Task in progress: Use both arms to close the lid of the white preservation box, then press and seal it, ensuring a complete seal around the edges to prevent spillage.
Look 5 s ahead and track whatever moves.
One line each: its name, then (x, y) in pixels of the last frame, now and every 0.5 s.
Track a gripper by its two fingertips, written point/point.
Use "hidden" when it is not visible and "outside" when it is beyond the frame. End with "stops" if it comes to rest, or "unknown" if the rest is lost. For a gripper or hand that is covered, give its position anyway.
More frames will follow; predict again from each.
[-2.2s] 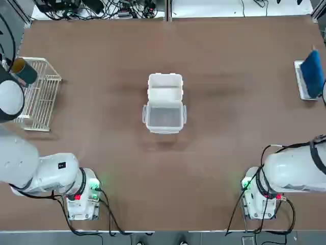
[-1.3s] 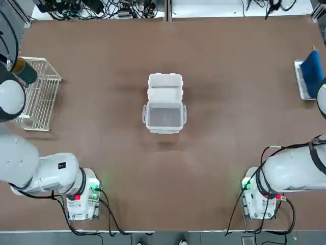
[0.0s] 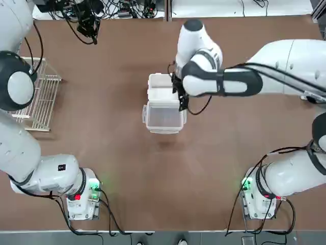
white plastic box with hinged lid: (165, 104) (165, 104) (165, 104) (165, 104) (165, 103) (165, 102) (165, 102) (165, 102) (165, 101) (165, 97) (165, 90)
left gripper: (95, 44)/(97, 43) (99, 54)/(101, 54) (103, 58)/(105, 58) (103, 58)/(105, 58) (102, 58)/(104, 57) (101, 57)/(103, 56) (99, 56)/(101, 55) (98, 55)/(100, 54) (97, 52)/(99, 52) stops
right gripper: (173, 93)/(180, 111) (169, 128)/(171, 133) (168, 140)/(170, 140) (166, 138)/(168, 138) (166, 134)/(168, 135) (166, 132)/(168, 132) (166, 130)/(168, 130) (166, 128)/(168, 128) (165, 124)/(168, 124) (165, 112)/(167, 113) (166, 80)/(168, 81)

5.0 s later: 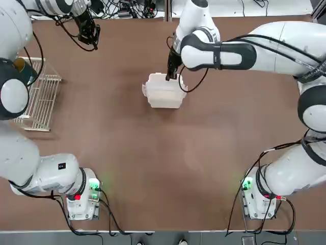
left gripper: (96, 50)/(98, 50) (95, 50)/(97, 49) (95, 49)/(97, 48) (100, 51)/(102, 50) (115, 56)/(117, 55) (127, 64)/(129, 63) (136, 74)/(138, 73) (143, 82)/(145, 81) (143, 86)/(145, 85) stops
right gripper: (166, 80)/(168, 81) (167, 71)/(169, 72) (170, 62)/(172, 62) (171, 59)/(173, 60) (167, 67)/(169, 67) (165, 72)/(167, 73) (165, 74)/(167, 75) (164, 76)/(166, 76) (162, 78)/(164, 79) stops

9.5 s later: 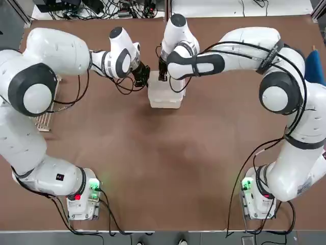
left gripper: (146, 87)/(148, 86) (145, 89)/(147, 88) (143, 87)/(145, 86) (144, 79)/(146, 78) (154, 73)/(156, 73) (168, 80)/(170, 80) (173, 82)/(175, 82) stops
right gripper: (159, 80)/(161, 81) (160, 79)/(162, 79) (162, 74)/(164, 75) (175, 65)/(177, 65) (189, 64)/(191, 65) (193, 74)/(195, 76) (190, 81)/(192, 82) (186, 85)/(188, 87) (185, 86)/(186, 88) stops

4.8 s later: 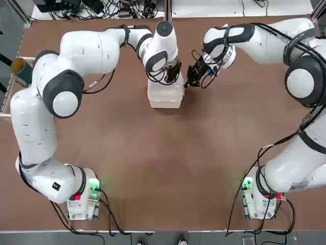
left gripper: (174, 82)/(176, 82) (174, 82)/(176, 81) (174, 82)/(176, 81) (174, 82)/(176, 81) (174, 82)/(176, 81) (174, 81)/(176, 81) (170, 79)/(172, 78) (164, 75)/(166, 75) (158, 72)/(160, 71) (154, 82)/(156, 81) (152, 85)/(154, 85)
right gripper: (184, 87)/(185, 88) (184, 87)/(185, 88) (183, 87)/(185, 88) (183, 87)/(185, 88) (183, 87)/(185, 88) (183, 87)/(185, 89) (184, 81)/(186, 82) (187, 70)/(189, 72) (189, 60)/(191, 61) (186, 48)/(187, 49) (178, 51)/(179, 52)

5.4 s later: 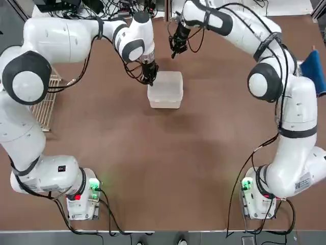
left gripper: (151, 86)/(153, 85) (151, 86)/(153, 85) (152, 85)/(154, 84) (152, 84)/(154, 84) (151, 84)/(153, 84) (151, 84)/(153, 84) (151, 84)/(153, 83) (151, 84)/(153, 83) (147, 79)/(149, 78) (137, 68)/(140, 67) (128, 57)/(130, 57)
right gripper: (172, 57)/(173, 59) (169, 65)/(171, 67) (165, 70)/(167, 71) (165, 70)/(167, 71) (165, 70)/(167, 71) (165, 70)/(167, 71) (165, 70)/(167, 71) (165, 71)/(167, 72) (166, 68)/(168, 69) (169, 60)/(171, 61) (173, 52)/(174, 53)

